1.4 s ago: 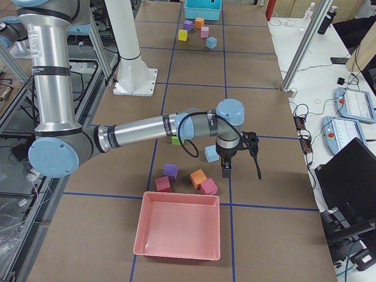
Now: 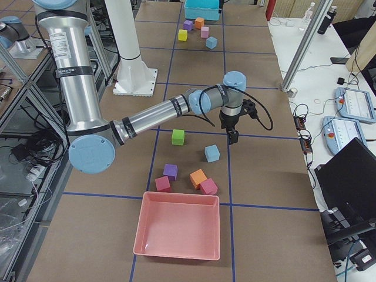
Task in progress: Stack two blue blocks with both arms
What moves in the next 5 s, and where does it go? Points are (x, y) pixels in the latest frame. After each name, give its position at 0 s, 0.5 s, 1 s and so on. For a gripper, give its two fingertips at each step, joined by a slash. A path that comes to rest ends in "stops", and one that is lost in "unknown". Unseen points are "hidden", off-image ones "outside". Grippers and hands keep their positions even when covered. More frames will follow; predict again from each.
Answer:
light blue block: (212, 153) (212, 153) (212, 153) (212, 153) (212, 153) (212, 153) (212, 152) (212, 149) (213, 146) (215, 138) (219, 124)
right gripper: (234, 143)/(231, 145) (232, 147)/(229, 148) (230, 151)/(226, 152) (228, 154)/(224, 156) (224, 156)/(219, 155) (221, 158)/(215, 154) (219, 157)/(213, 152) (218, 154)/(212, 148) (218, 151)/(212, 145) (219, 142)/(215, 136) (222, 128)/(220, 121)

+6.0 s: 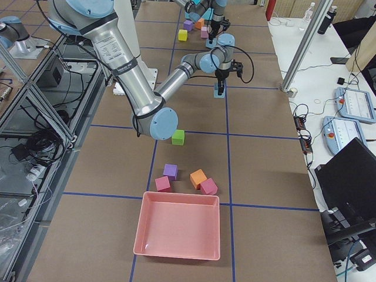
light blue block: (219, 90) (215, 81) (213, 78) (213, 79) (213, 82) (213, 83) (213, 83) hidden hidden hidden hidden
light blue block: (211, 42) hidden hidden hidden hidden hidden hidden hidden hidden (217, 69) (217, 71)
right gripper: (220, 95)/(220, 88) (215, 85)/(216, 79) (213, 82)/(214, 76) (213, 83)/(213, 77) (213, 85)/(213, 78) (217, 83)/(217, 77) (230, 86)/(231, 81) (236, 96)/(237, 90) (242, 105)/(243, 100) (248, 114)/(250, 109) (248, 114)/(250, 109)
left gripper: (210, 43)/(214, 40) (217, 39)/(220, 36) (219, 37)/(222, 34) (220, 36)/(223, 33) (220, 36)/(223, 33) (222, 38)/(225, 35) (227, 47)/(230, 43) (224, 55)/(227, 51) (222, 63)/(223, 59) (219, 70)/(220, 66) (218, 73)/(220, 68)

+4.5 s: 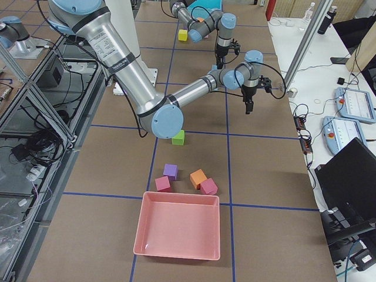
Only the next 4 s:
right gripper: (248, 114)/(250, 109) (248, 114)/(250, 109) (248, 114)/(251, 110) (248, 115)/(251, 110) (246, 132)/(248, 127) (243, 149)/(244, 144) (237, 164)/(238, 158) (223, 172)/(223, 165) (213, 177)/(214, 170)
left gripper: (219, 70)/(220, 66) (218, 73)/(220, 68) (217, 73)/(219, 68) (217, 73)/(218, 69) (219, 52)/(220, 48) (222, 30)/(223, 26) (224, 14)/(224, 11) outside outside

